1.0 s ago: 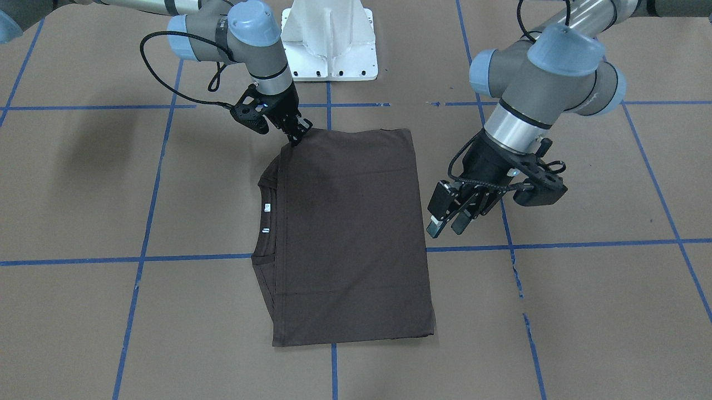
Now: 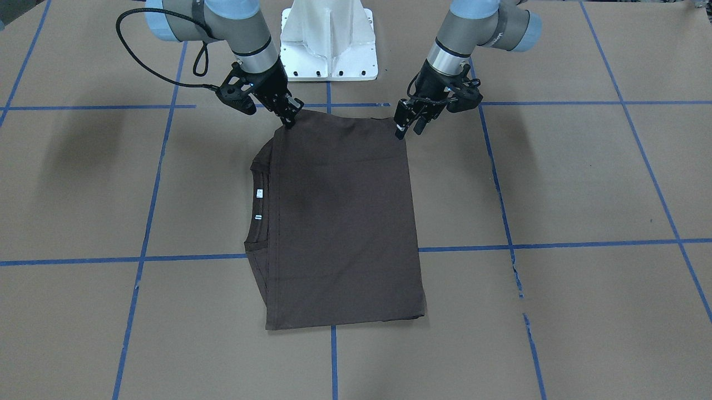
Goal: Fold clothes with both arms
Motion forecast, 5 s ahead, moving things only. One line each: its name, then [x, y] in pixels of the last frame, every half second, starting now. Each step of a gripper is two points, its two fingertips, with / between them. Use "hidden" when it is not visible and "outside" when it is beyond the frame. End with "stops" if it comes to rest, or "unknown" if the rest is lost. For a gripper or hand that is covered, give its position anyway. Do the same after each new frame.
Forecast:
dark brown T-shirt: [338, 221] [338, 221] [338, 221] [338, 216] [338, 211] [336, 210] [333, 212] [330, 216] [332, 231] [334, 243] [334, 243]
robot's left gripper: [415, 135]/[398, 139] [402, 128]/[385, 133] [405, 126]/[388, 131] [398, 125]/[392, 128] [391, 119]/[391, 119] [374, 80]/[373, 80] [390, 99]/[389, 99] [406, 175]/[405, 175] [438, 268]/[427, 271] [492, 280]/[454, 283] [610, 273]/[564, 262]
robot's right gripper: [291, 127]/[290, 127] [292, 126]/[291, 126] [293, 126]/[291, 125] [294, 126]/[292, 125] [292, 126]/[291, 125] [276, 95]/[275, 94] [273, 118]/[271, 118] [291, 198]/[289, 197] [294, 279]/[290, 277] [231, 346]/[195, 327] [72, 363]/[19, 356]

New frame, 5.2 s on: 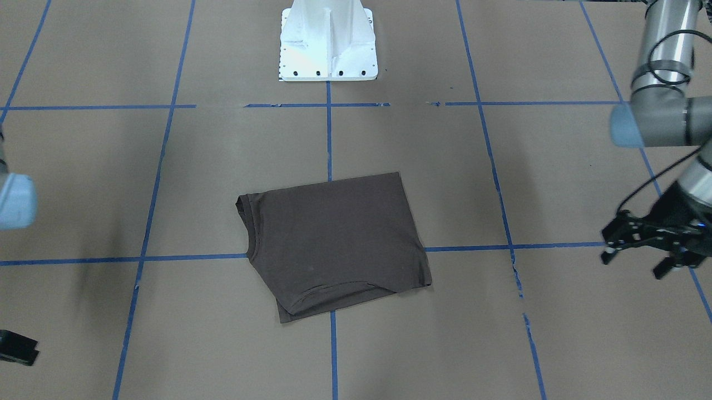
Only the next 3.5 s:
robot's left gripper: [702, 281]/[651, 265] outside/[679, 252] outside/[710, 243] outside outside outside outside outside

